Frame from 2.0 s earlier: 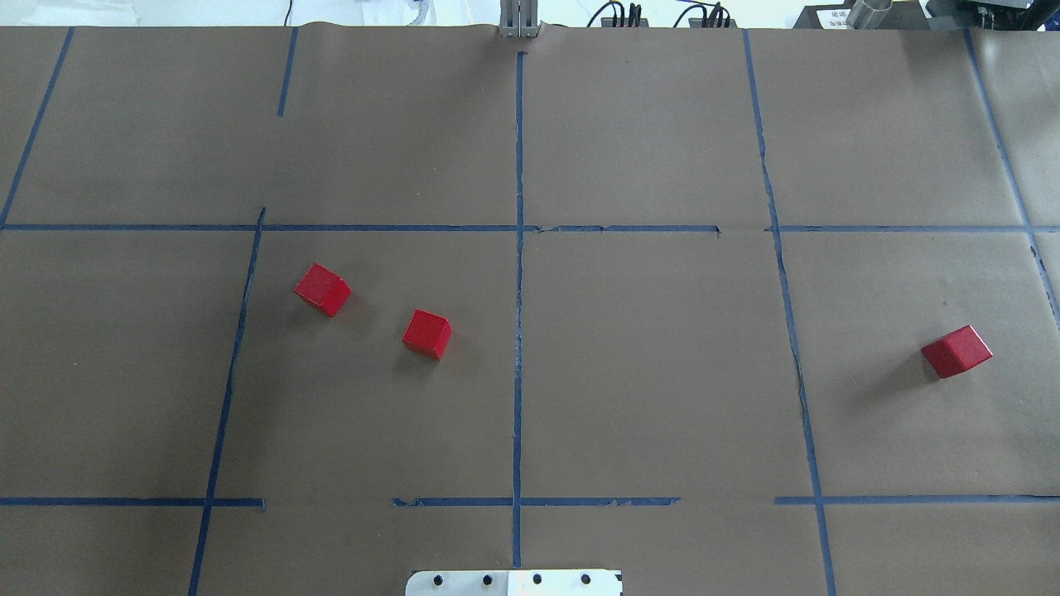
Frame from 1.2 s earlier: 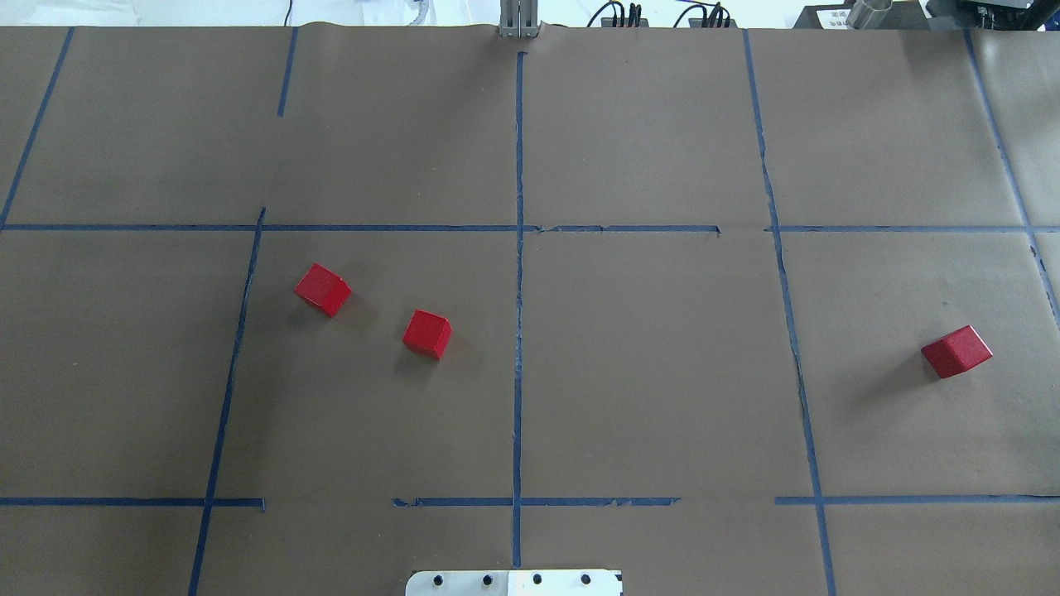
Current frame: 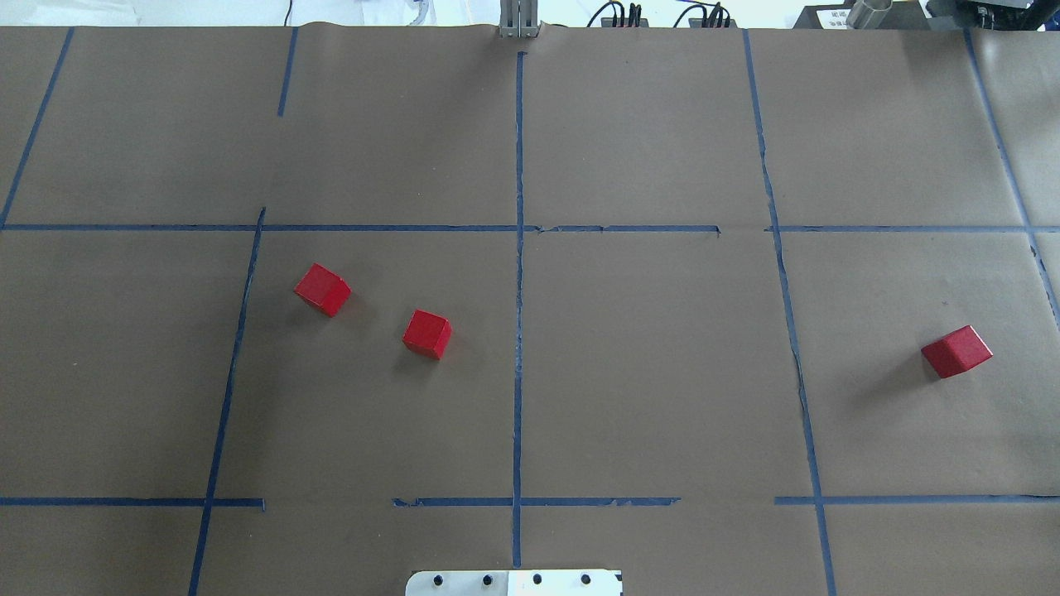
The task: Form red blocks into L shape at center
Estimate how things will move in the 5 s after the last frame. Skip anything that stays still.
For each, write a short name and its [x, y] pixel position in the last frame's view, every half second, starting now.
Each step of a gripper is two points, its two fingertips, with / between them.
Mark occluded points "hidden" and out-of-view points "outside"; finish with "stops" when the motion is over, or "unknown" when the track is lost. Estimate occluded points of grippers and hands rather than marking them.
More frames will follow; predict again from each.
red block: [957, 351] [957, 351] [957, 351] [957, 351] [957, 351] [957, 351] [957, 351] [957, 351] [957, 351] [948, 347] [884, 340]
robot's right gripper: outside outside outside [1010, 294]/outside [958, 316]/[1008, 295] [946, 334]/[995, 310] [934, 349]/[981, 325] [929, 358]/[975, 334] [929, 361]/[973, 337] [932, 359]/[962, 343] [866, 333]/[895, 319]

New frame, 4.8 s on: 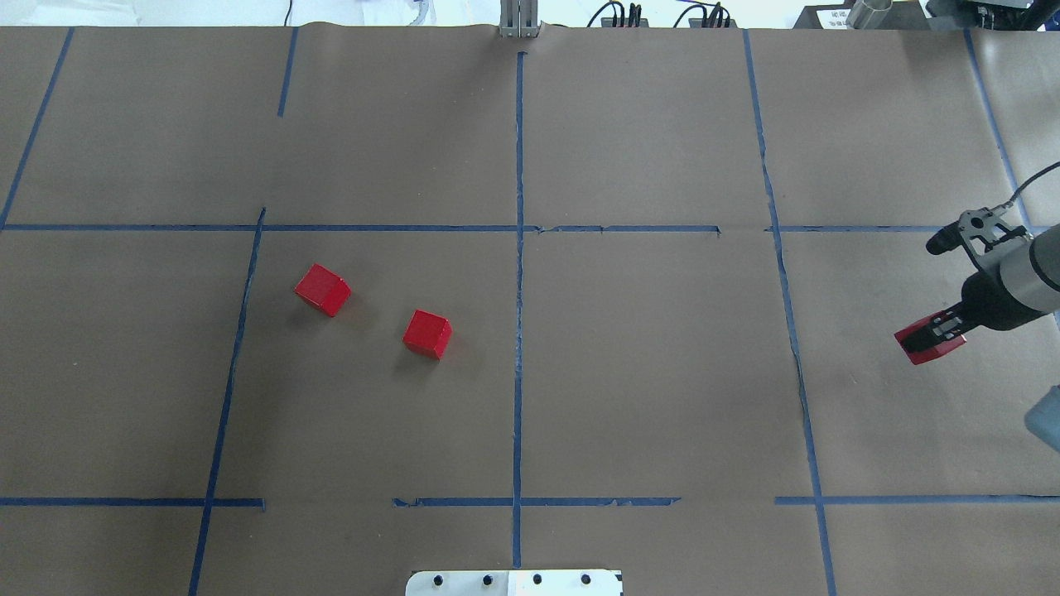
red block: [929, 339] [794, 342] [658, 346] [525, 358] [518, 369] [517, 377] [520, 381] stops
robot's right gripper: [905, 346]/[933, 331] [754, 324]/[786, 314] [600, 343]/[638, 339] [512, 354]/[550, 356] [499, 367]/[536, 370] [503, 374]/[540, 376] [505, 381]/[542, 382] [506, 385]/[542, 385] [506, 387]/[543, 387] [500, 387]/[545, 387] [489, 382]/[552, 381]

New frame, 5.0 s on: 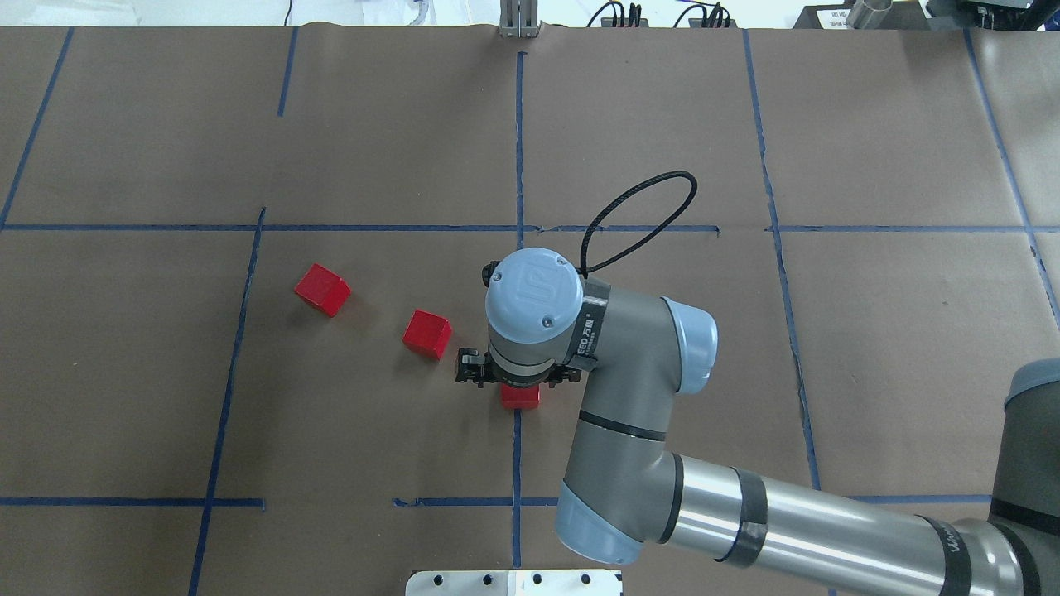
robot's left gripper: outside outside outside [121, 301]/[165, 312] [291, 319]/[339, 333] [367, 321]/[419, 338] [396, 324]/[451, 343] [403, 329]/[457, 350] [405, 324]/[457, 345] [416, 326]/[450, 339] [419, 322]/[453, 331]
robot's right gripper: [489, 382]/[552, 381] [533, 361]/[601, 363] [596, 327]/[665, 336] [676, 309]/[744, 313] [771, 291]/[838, 291] [799, 289]/[866, 288] stops

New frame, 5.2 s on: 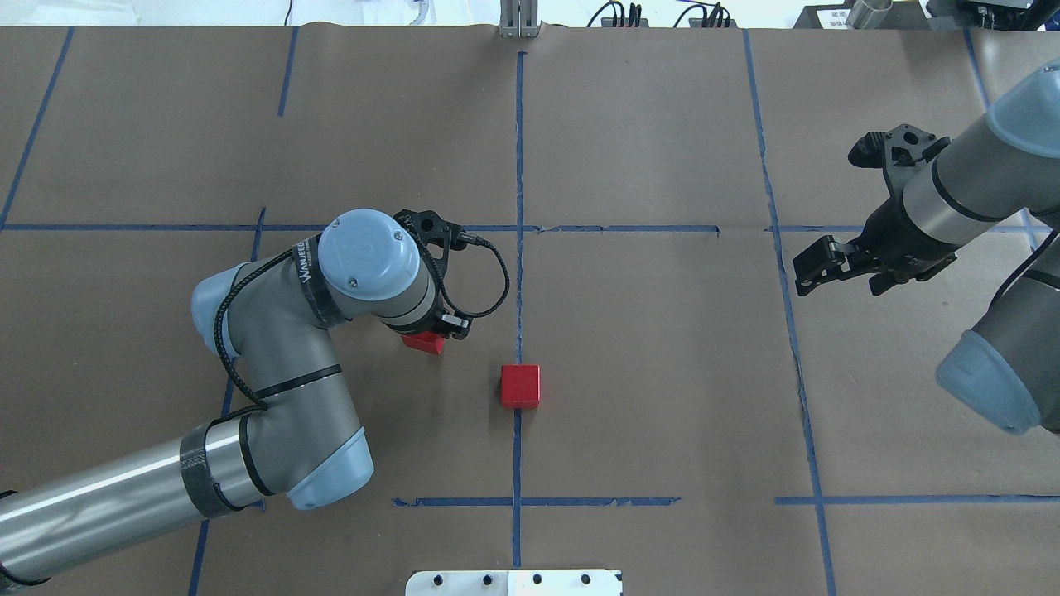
red block: [426, 333] [475, 339] [499, 344] [513, 344] [517, 344] [519, 348] [520, 354] stops
robot's left gripper: [427, 321]/[463, 328] [460, 333]/[497, 336] [484, 341]/[520, 343] [498, 340]/[534, 342] [502, 343]/[537, 344] [502, 345]/[538, 345] [502, 350]/[538, 349] [504, 357]/[540, 357] [506, 358]/[542, 358] [496, 356]/[557, 355] [485, 323]/[548, 321]

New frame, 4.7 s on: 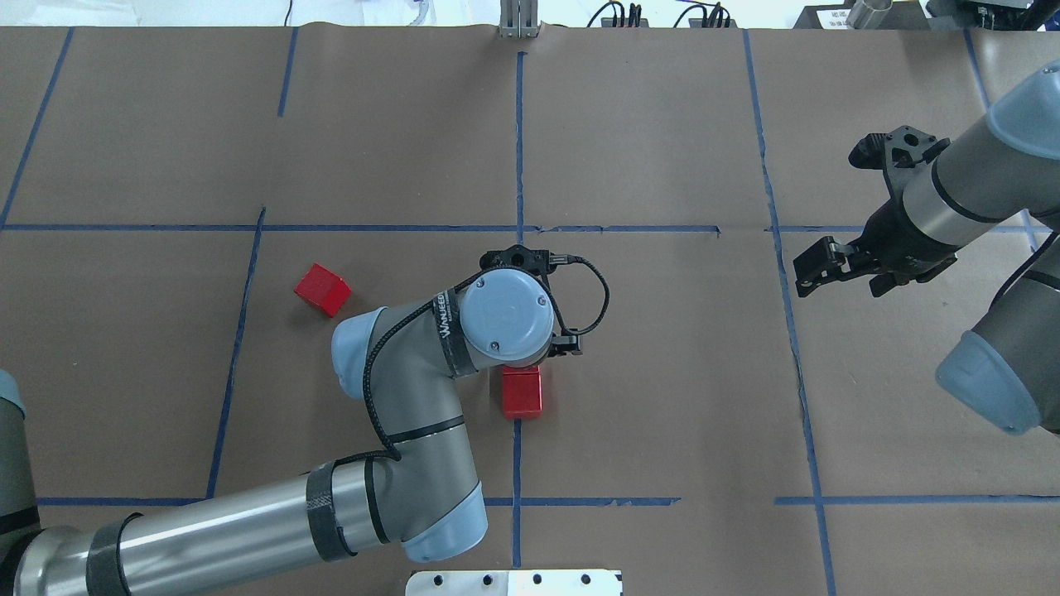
red block: [323, 290] [323, 290] [323, 290] [323, 290] [323, 290] [323, 290] [323, 290] [323, 290] [326, 290] [351, 292] [384, 296]
robot's left gripper: [498, 351]/[559, 350] [464, 307]/[528, 306] [371, 255]/[431, 267] [303, 244]/[358, 265] [300, 259]/[352, 280] [298, 266]/[350, 287] [299, 269]/[351, 290] [308, 280]/[354, 300] [318, 286]/[349, 299] [331, 281]/[365, 288] [367, 292]/[404, 288]

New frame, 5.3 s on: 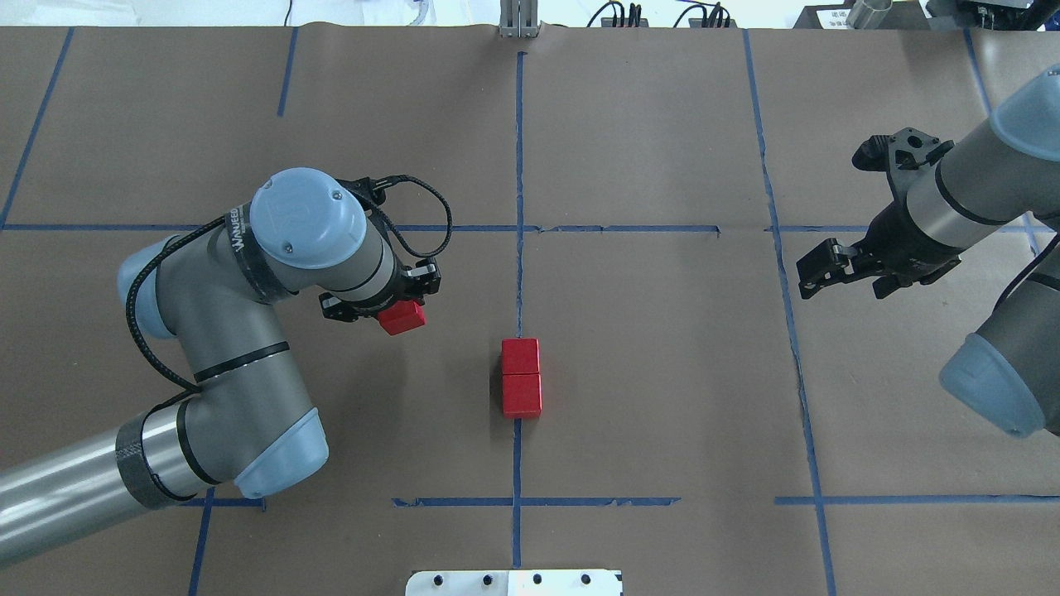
red block: [399, 313] [427, 341] [429, 361] [431, 354] [444, 351] [452, 354] [464, 352] [474, 352] [478, 355] stops
robot's left gripper: [387, 319]/[422, 304] [412, 353]/[434, 321] [420, 376]/[435, 341] [426, 373]/[434, 336] [442, 373]/[444, 336] [451, 377]/[451, 340] [462, 375]/[460, 339] [473, 374]/[470, 338] [476, 376]/[473, 340] [478, 382]/[475, 346] [480, 384]/[477, 349]

